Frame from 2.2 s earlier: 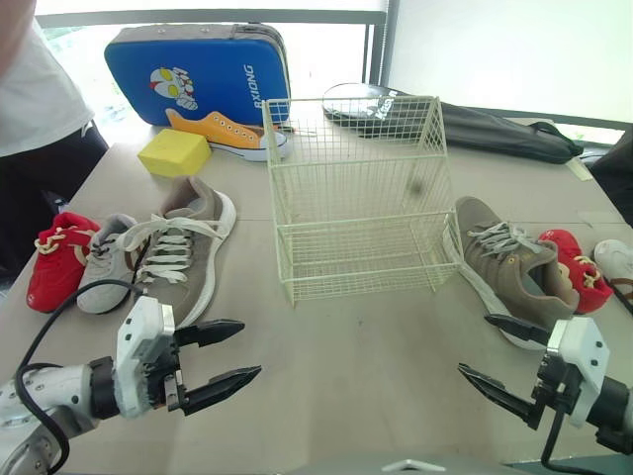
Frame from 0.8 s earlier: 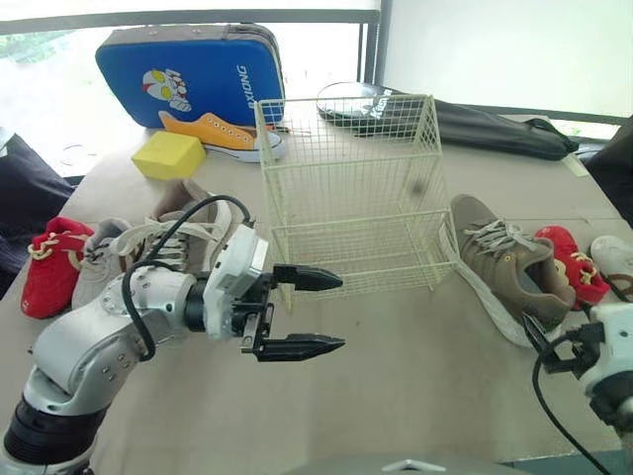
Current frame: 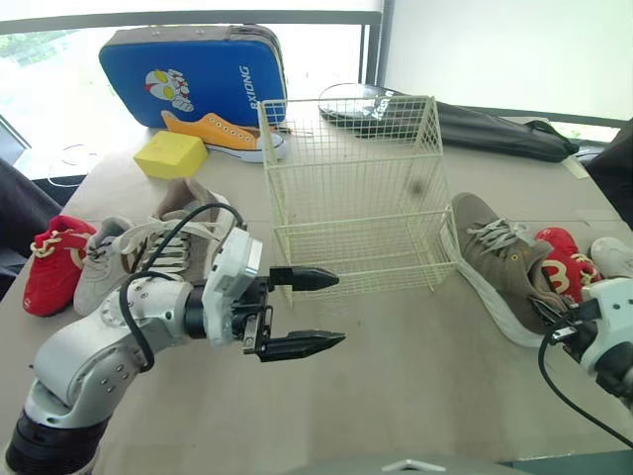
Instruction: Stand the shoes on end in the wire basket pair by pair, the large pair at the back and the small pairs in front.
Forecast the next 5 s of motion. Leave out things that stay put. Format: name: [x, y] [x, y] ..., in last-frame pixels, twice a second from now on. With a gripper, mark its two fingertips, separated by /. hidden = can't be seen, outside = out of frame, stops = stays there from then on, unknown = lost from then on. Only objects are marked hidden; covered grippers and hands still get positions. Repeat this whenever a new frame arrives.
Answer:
large grey sneaker: [507, 270] [605, 218] [440, 180] [345, 251] [324, 258] [337, 208] [354, 160] [369, 166] [401, 123] [431, 53] [421, 65]
left gripper: [339, 280]/[345, 336] [345, 231]/[350, 272] [251, 104]/[253, 121] [313, 200]/[317, 211] [326, 221]/[331, 231] [317, 198]/[325, 210] [309, 176]/[319, 193] [314, 187]/[324, 215] [309, 213]/[324, 252] [294, 242]/[316, 288] [287, 245]/[312, 292]
right gripper: [549, 296]/[531, 300] outside [552, 175]/[545, 201] [440, 195]/[446, 216] [404, 136]/[418, 205] [404, 147]/[407, 199] [408, 177]/[399, 199] [409, 190]/[402, 207] [434, 133]/[425, 149] [465, 35]/[452, 58] [448, 55]/[438, 80]

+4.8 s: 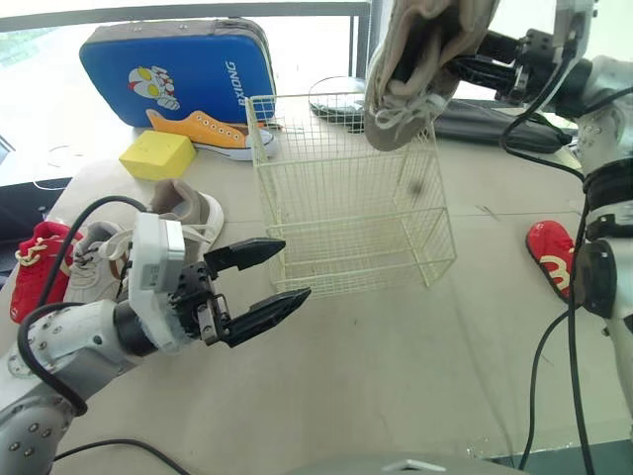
large grey sneaker: [425, 54] [415, 82] [410, 93] [412, 100] [412, 105] [412, 105] [415, 106] stops
large grey sneaker: [167, 264] [171, 263] [172, 262] [172, 262] [172, 262] [176, 260] stops
small red shoe: [44, 272] [48, 270] [49, 269] [49, 269] [49, 269] [55, 265] stops
left gripper: [286, 243]/[311, 290] [288, 247]/[313, 294] [294, 247]/[318, 295] [290, 242]/[315, 287] [290, 234]/[316, 274] [298, 195]/[331, 227] [293, 241]/[321, 273] [253, 265]/[281, 291] [203, 272]/[232, 289] [164, 248]/[171, 251] [176, 241]/[181, 246]
right gripper: [457, 36]/[445, 64] [435, 84]/[427, 105] [428, 104]/[419, 122] [441, 114]/[430, 139] [472, 101]/[446, 137] [518, 138]/[482, 182] [465, 222]/[437, 273] [428, 258]/[408, 315] [409, 258]/[395, 322] [407, 264]/[395, 332] [415, 264]/[398, 332]

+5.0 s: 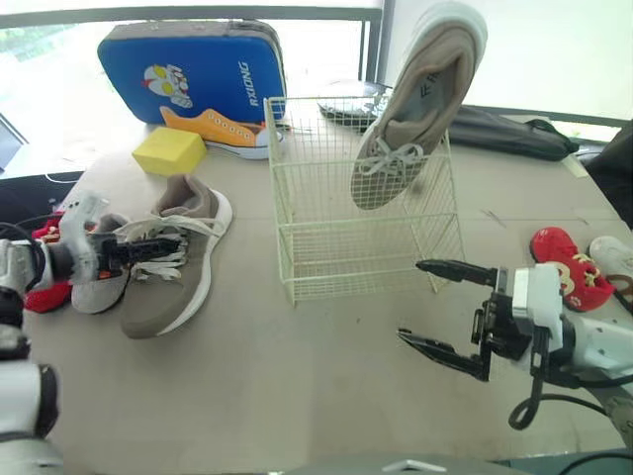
large grey sneaker: [419, 106] [419, 106] [437, 107] [432, 103] [430, 110] [427, 113] [424, 113] [423, 113] [423, 113] [422, 112] [418, 111]
large grey sneaker: [178, 257] [184, 257] [220, 79] [331, 30] [343, 74] [346, 103] [343, 124] [342, 129] stops
small white shoe with white laces: [105, 266] [105, 266] [123, 253] [117, 256] [122, 257] [122, 259] [118, 262] [118, 262] [118, 263] [117, 265] [114, 268]
small red shoe: [571, 269] [571, 269] [583, 277] [580, 274] [580, 274] [579, 273] [579, 271] [579, 270] [579, 270] [579, 268] [575, 266]
small red shoe: [55, 265] [55, 265] [75, 251] [67, 254] [73, 254] [73, 256] [68, 260] [67, 261] [67, 262] [66, 265] [62, 268]
left gripper: [176, 241]/[181, 246] [175, 253]/[180, 258] [203, 71]/[213, 91] [302, 0]/[315, 20] [316, 85]/[334, 107] [320, 154]/[338, 184] [318, 220]/[331, 263] [356, 237]/[366, 286] [395, 241]/[403, 294] [397, 246]/[404, 302] [402, 252]/[404, 312]
right gripper: [415, 264]/[398, 332] [424, 264]/[403, 332] [445, 249]/[414, 306] [500, 191]/[447, 242] [497, 193]/[444, 244] [504, 202]/[453, 248] [519, 218]/[475, 252] outside outside outside outside

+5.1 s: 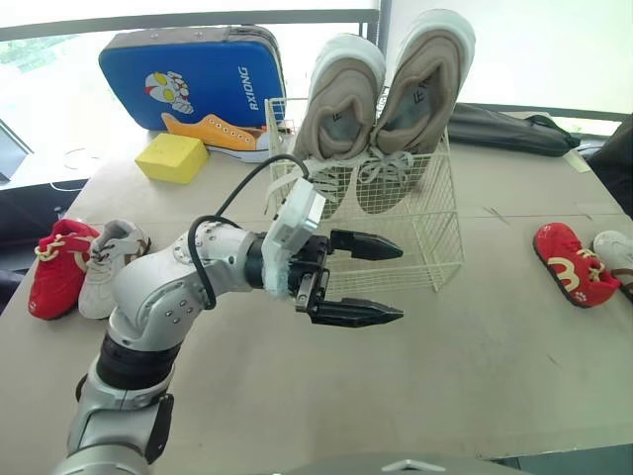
small white shoe with brown laces: [620, 264] [620, 264] [622, 252] [578, 209] [458, 208] [370, 242] [368, 237] [338, 183] [355, 188] [389, 178] [428, 144]
left gripper: [403, 253]/[404, 314] [405, 249]/[408, 308] [405, 241]/[410, 298] [364, 199]/[374, 237] [308, 147]/[321, 162] [365, 190]/[375, 197] [352, 199]/[362, 207] [312, 167]/[321, 172] [328, 168]/[337, 176] [314, 179]/[321, 192] [291, 210]/[310, 249]
right gripper: outside outside outside outside [525, 162]/[530, 180] [423, 163]/[431, 180] [414, 156]/[421, 181] [452, 142]/[452, 197] [401, 175]/[391, 205] [398, 185]/[385, 197] [440, 155]/[431, 170]

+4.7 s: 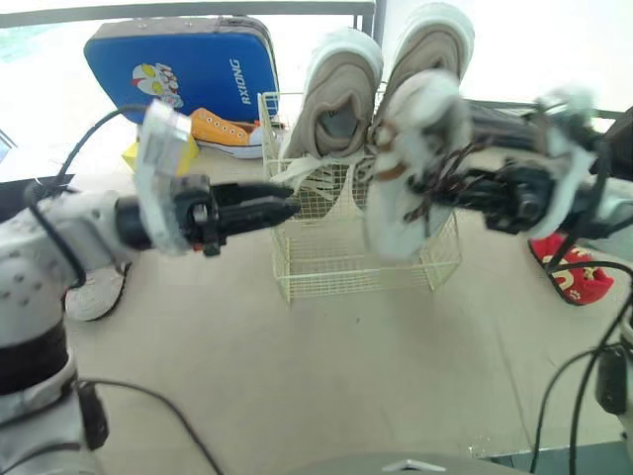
small white shoe with brown laces: [415, 164] [436, 131] [426, 157] [416, 178] [405, 180] stops
small white shoe with white laces: [102, 269] [102, 269] [106, 267] [108, 265] [106, 266] [104, 268] [102, 269] [101, 270] [107, 272] [113, 275] [196, 287]
left gripper: [294, 190]/[300, 208] [290, 224]/[316, 276] [293, 229]/[319, 278] [291, 233]/[317, 276] [267, 230]/[298, 260] [179, 234]/[197, 249] [104, 239]/[112, 243] [88, 250]/[94, 254] [96, 263]/[103, 266] [105, 275]/[113, 279] [188, 287]/[196, 290]
right gripper: [420, 180]/[410, 188] [453, 139]/[445, 158] [452, 148]/[438, 184] [454, 156]/[434, 207] [463, 159]/[440, 217] [399, 191]/[389, 258] [350, 216]/[349, 291] [358, 218]/[352, 295] [361, 225]/[360, 308] [364, 233]/[368, 321] [359, 228]/[362, 311]

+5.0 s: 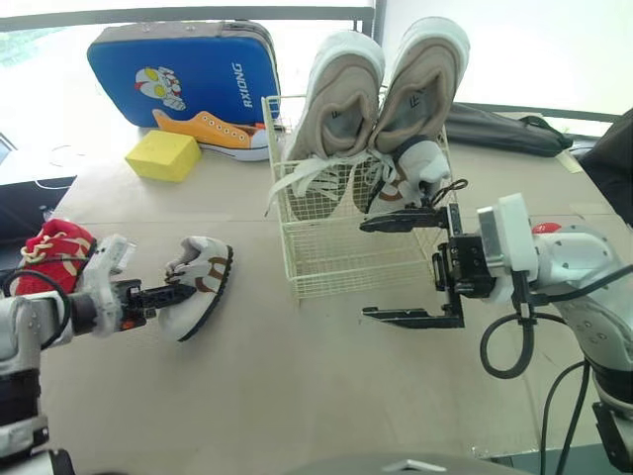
large grey sneaker: [412, 114] [412, 114] [412, 114] [418, 114] [427, 116] [434, 117] [434, 117] [428, 117] [422, 116] stops
large grey sneaker: [334, 125] [334, 125] [334, 125] [340, 125] [349, 125] [356, 125] [356, 126] [351, 126] [345, 126] stops
small white shoe with brown laces: [408, 182] [408, 182] [408, 182] [414, 182] [421, 183] [428, 184] [427, 184] [422, 183] stops
small white shoe with white laces: [196, 287] [221, 300] [234, 304] [217, 213] [251, 161] [329, 174] [357, 181] [351, 183] [345, 186] stops
small red shoe: [568, 263] [568, 263] [568, 263] [573, 267] [580, 272] [585, 275] [584, 275] [580, 273] [577, 270] [586, 267] [580, 268]
small red shoe: [54, 266] [54, 268] [54, 269] [62, 264] [72, 258] [81, 253] [81, 252] [76, 256] [71, 259] stops
left gripper: [188, 287]/[196, 290] [201, 288]/[208, 291] [218, 290]/[225, 294] [199, 220]/[206, 226] [226, 173]/[234, 182] [302, 174]/[310, 186] [332, 188]/[341, 209] [332, 210]/[343, 245] [332, 233]/[345, 281] [379, 252]/[390, 303] [386, 253]/[396, 303]
right gripper: [359, 228]/[362, 311] [360, 227]/[361, 310] [368, 225]/[366, 309] [404, 224]/[394, 298] [439, 221]/[420, 287] [465, 216]/[438, 279] [497, 224]/[463, 280] [531, 242]/[493, 286] [566, 260]/[522, 293] [599, 270]/[573, 290] [608, 272]/[587, 279]

